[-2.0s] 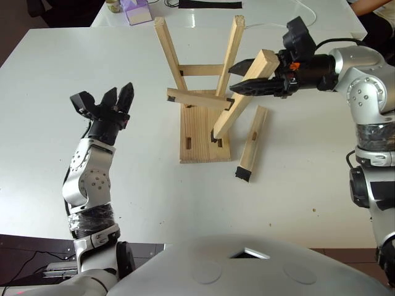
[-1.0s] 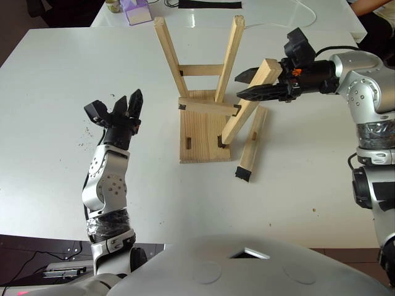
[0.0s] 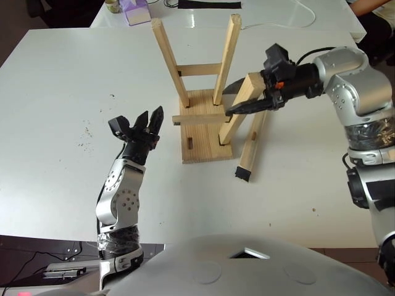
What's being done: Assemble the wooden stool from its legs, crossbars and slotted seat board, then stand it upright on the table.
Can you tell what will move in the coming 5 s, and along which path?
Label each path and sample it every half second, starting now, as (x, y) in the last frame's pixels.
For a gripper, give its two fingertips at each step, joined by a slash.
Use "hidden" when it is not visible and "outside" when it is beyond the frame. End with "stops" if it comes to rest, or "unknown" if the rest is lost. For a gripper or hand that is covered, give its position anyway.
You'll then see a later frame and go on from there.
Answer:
slotted wooden seat board: (206, 126) (201, 124) (199, 116) stops
wooden stool leg: (242, 109) (237, 113) (231, 105) stops
wooden stool leg: (252, 144) (252, 144) (252, 144) (254, 143) (260, 141) (260, 140) (260, 140) (265, 130) (282, 90) hidden (254, 2)
wooden stool leg: (171, 63) (168, 61) (172, 52) stops
wooden crossbar: (201, 119) (197, 120) (194, 109) stops
wooden crossbar: (199, 70) (196, 68) (200, 60) stops
left gripper: (161, 105)/(147, 110) (161, 112)/(148, 117) (152, 117)/(139, 122) (149, 129)/(137, 135) (154, 130)/(141, 136) (151, 132)/(138, 139) (149, 133)/(136, 140) (145, 130)/(132, 137) (127, 120)/(114, 128) outside outside
right gripper: (225, 113)/(222, 93) (223, 117)/(223, 96) (230, 119)/(236, 92) (229, 160)/(231, 137) (243, 163)/(245, 141) (258, 148)/(268, 131) (263, 154)/(275, 141) (270, 148)/(280, 139) (282, 91)/(292, 87) (281, 4)/(294, 0) (275, 29)/(284, 10)

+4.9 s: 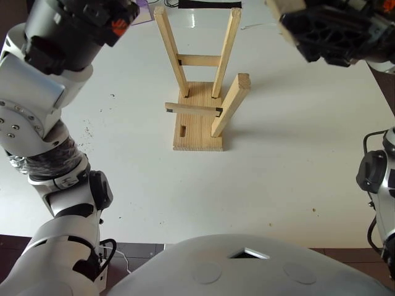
slotted wooden seat board: (199, 116) (199, 116) (199, 116) (199, 116) (199, 116) (205, 115) (211, 115) (215, 114) (217, 113) stops
wooden stool leg: (231, 105) (231, 105) (231, 105) (231, 105) (231, 105) (242, 99) (253, 94) (262, 88) (263, 85) (256, 88) (252, 89)
wooden stool leg: (262, 0) (219, 12) (216, 12) (218, 11) (102, 41) (125, 71) (148, 100) (169, 109) (182, 104) (184, 103) (185, 101)
wooden stool leg: (226, 52) (226, 52) (226, 52) (226, 52) (226, 52) (226, 50) (225, 48) (223, 45) (222, 44) (224, 44) (225, 44)
wooden crossbar: (194, 110) (194, 110) (194, 110) (194, 110) (194, 110) (206, 108) (217, 107) (228, 104) (230, 102) (223, 102) (218, 102)
left gripper: outside (151, 0)/(127, 0) (156, 0)/(137, 0) (151, 0)/(135, 0) (102, 12)/(95, 0) (128, 52)/(120, 40) (155, 93)/(146, 79) (179, 106)/(169, 92) (194, 103)/(183, 89) (196, 104)/(188, 88) (198, 104)/(192, 88)
right gripper: (280, 18)/(290, 2) (257, 71)/(262, 40) (256, 70)/(260, 41) (260, 57)/(251, 26) outside outside (307, 0)/(330, 0) (310, 0)/(334, 0) (302, 19)/(324, 17) (273, 67)/(293, 59) (257, 95)/(275, 84)

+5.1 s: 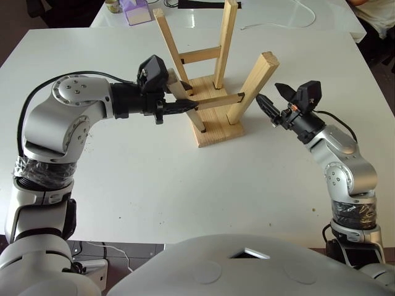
wooden stool leg: (252, 88) (253, 89) (256, 91) (257, 94) (256, 96) (255, 98) (258, 99) (258, 100) (252, 102) (249, 102) (254, 100)
wooden stool leg: (173, 52) (176, 50) (181, 50) (183, 51) (183, 52) (184, 52) (187, 52) stops
wooden stool leg: (225, 44) (229, 43) (234, 44) (236, 45) (237, 47) (237, 48) (241, 49) stops
wooden crossbar: (218, 101) (219, 101) (221, 104) (222, 106) (221, 108) (220, 109) (222, 109) (221, 108) (216, 108) (214, 107) (217, 107)
wooden crossbar: (200, 55) (203, 54) (208, 55) (210, 56) (210, 57) (211, 58) (215, 59) stops
left gripper: (199, 104)/(193, 88) (200, 103)/(194, 88) (202, 106)/(197, 90) (202, 109)/(197, 91) (201, 110)/(194, 87) (199, 110)/(191, 84) (151, 101)/(140, 91) (125, 94)/(115, 95) (151, 91)/(144, 92) (158, 70)/(154, 70) (114, 0)/(110, 0)
right gripper: (257, 94)/(275, 83) (256, 95)/(275, 85) (261, 74)/(280, 64) (265, 65)/(284, 56) (267, 75)/(285, 67) (270, 85)/(286, 77) (279, 83)/(291, 78) (281, 82)/(290, 79) (270, 87)/(276, 86) (267, 72)/(272, 72) (290, 0)/(295, 0)

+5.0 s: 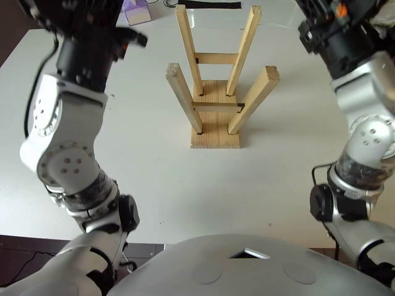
slotted wooden seat board: (215, 114) (217, 112) (216, 112) (216, 111) (217, 110) (217, 110) (215, 111) (209, 115) (199, 124) (200, 124) (211, 133)
wooden stool leg: (254, 100) (255, 100) (255, 99) (255, 98) (254, 97) (254, 97) (251, 98) (233, 107) (193, 125) (188, 126) (250, 123)
wooden stool leg: (185, 99) (186, 100) (186, 100) (186, 99) (186, 98) (186, 97) (182, 97) (166, 95) (146, 92) (146, 89) (165, 123)
wooden stool leg: (189, 51) (191, 49) (190, 49) (190, 48) (190, 48) (190, 47) (190, 47) (191, 47) (201, 55) (207, 55) (177, 76)
wooden stool leg: (244, 51) (246, 49) (244, 49) (244, 48) (244, 48) (244, 47) (244, 49) (244, 55) (245, 79) (249, 82) (249, 77)
wooden crossbar: (217, 107) (219, 109) (218, 107) (218, 106) (218, 105) (218, 105) (215, 105) (199, 109) (169, 112) (166, 110) (174, 109)
wooden crossbar: (217, 59) (218, 57) (217, 56) (217, 56) (217, 55) (217, 55) (217, 55) (217, 59) (220, 74) (224, 76) (245, 98)
left gripper: (114, 0)/(110, 0) (201, 52)/(198, 52) (157, 0)/(152, 0) (170, 0)/(165, 0) (182, 0)/(178, 0) (153, 45)/(150, 44) (134, 97)/(131, 96) (196, 134)/(193, 133) (156, 147)/(154, 145) (173, 156)/(170, 154) (172, 155)/(170, 153)
right gripper: (290, 0)/(295, 0) (234, 35)/(236, 33) (284, 0)/(289, 0) (265, 6)/(269, 4) (246, 11)/(250, 9) (263, 45)/(266, 42) (273, 82)/(275, 80) (223, 107)/(223, 104) (239, 119)/(240, 116) (242, 111)/(243, 109) (254, 138)/(255, 135)

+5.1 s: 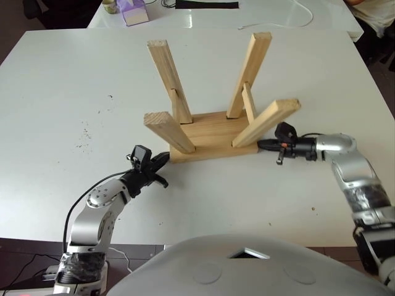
slotted wooden seat board: (213, 136) (213, 144) (214, 144) (214, 144) (214, 143) (217, 152) (215, 147) (214, 146) (214, 146) (216, 144) (219, 142)
wooden stool leg: (266, 122) (267, 142) (269, 142) (269, 141) (268, 141) (272, 103) (254, 89) (250, 88) (250, 88) (252, 86) (256, 84)
wooden stool leg: (170, 132) (164, 141) (165, 141) (166, 141) (165, 139) (169, 102) (178, 89) (175, 89) (175, 89) (177, 87) (180, 83)
wooden stool leg: (170, 81) (175, 87) (176, 87) (177, 87) (177, 86) (183, 91) (184, 104) (182, 104) (182, 104) (183, 104) (185, 104)
wooden stool leg: (249, 75) (257, 88) (259, 88) (259, 88) (259, 87) (255, 92) (247, 104) (244, 103) (244, 103) (245, 105) (246, 107)
wooden crossbar: (176, 109) (177, 117) (178, 117) (178, 117) (178, 115) (182, 101) (185, 108) (183, 108) (183, 108) hidden hidden
wooden crossbar: (249, 104) (253, 119) (254, 119) (255, 118) (254, 118) (256, 102) (246, 108) (243, 107) (243, 107) (244, 106) (246, 105)
left gripper: (170, 154)/(168, 152) (156, 150)/(154, 148) (168, 163)/(166, 161) (167, 162)/(165, 160) (169, 160)/(166, 157) (162, 163)/(160, 160) (157, 147)/(155, 145) (144, 158)/(139, 154) (149, 168)/(141, 155) (164, 169)/(155, 151) (173, 163)/(164, 148)
right gripper: (257, 145)/(258, 142) (268, 154)/(270, 151) (262, 161)/(262, 158) (260, 166)/(262, 164) (259, 162)/(260, 159) (271, 165)/(272, 162) (273, 146)/(275, 142) (281, 141)/(283, 139) (276, 150)/(279, 140) (267, 156)/(272, 142) (263, 156)/(270, 142)

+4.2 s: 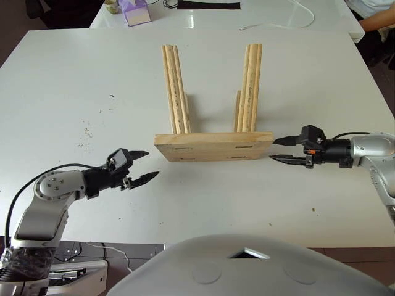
slotted wooden seat board: (214, 146) (217, 143) (221, 140) (225, 138) (205, 83) (177, 42) (205, 35) (233, 39) (233, 39) (233, 39) (217, 38)
wooden stool leg: (250, 88) (253, 85) (257, 82) (260, 80) (238, 95) (217, 93) (243, 83) (267, 85) (267, 85) (267, 85) (250, 89)
wooden stool leg: (175, 89) (178, 85) (181, 81) (185, 77) (166, 85) (149, 89) (175, 91) (199, 93) (199, 93) (199, 93) (181, 89)
wooden stool leg: (182, 104) (184, 104) (186, 104) (188, 104) hidden hidden (171, 60) (191, 60) (191, 60) (191, 60) (185, 56)
wooden stool leg: (244, 103) (245, 106) (247, 108) (249, 111) hidden hidden (230, 54) (251, 54) (251, 54) (251, 54) (244, 57)
wooden crossbar: (183, 108) hidden hidden hidden hidden hidden hidden (193, 75) (193, 75) (193, 75) hidden
wooden crossbar: (243, 107) (245, 106) (247, 105) (249, 104) hidden hidden (234, 70) (254, 73) (254, 73) (254, 73) hidden
left gripper: (159, 172)/(149, 153) (168, 167)/(159, 150) (176, 161)/(168, 147) (185, 155)/(178, 144) (148, 84)/(146, 88) (114, 36)/(115, 48) (147, 35)/(145, 51) (128, 75)/(127, 87) (109, 84)/(86, 95) (149, 93)/(120, 99) (130, 87)/(98, 94)
right gripper: (269, 157)/(273, 142) (265, 156)/(271, 142) (261, 156)/(269, 142) (257, 155)/(267, 142) (247, 113)/(256, 115) (234, 57)/(239, 69) (270, 27)/(304, 23) (301, 33)/(325, 43) (332, 37)/(363, 44) (284, 73)/(314, 76) (274, 90)/(302, 97)

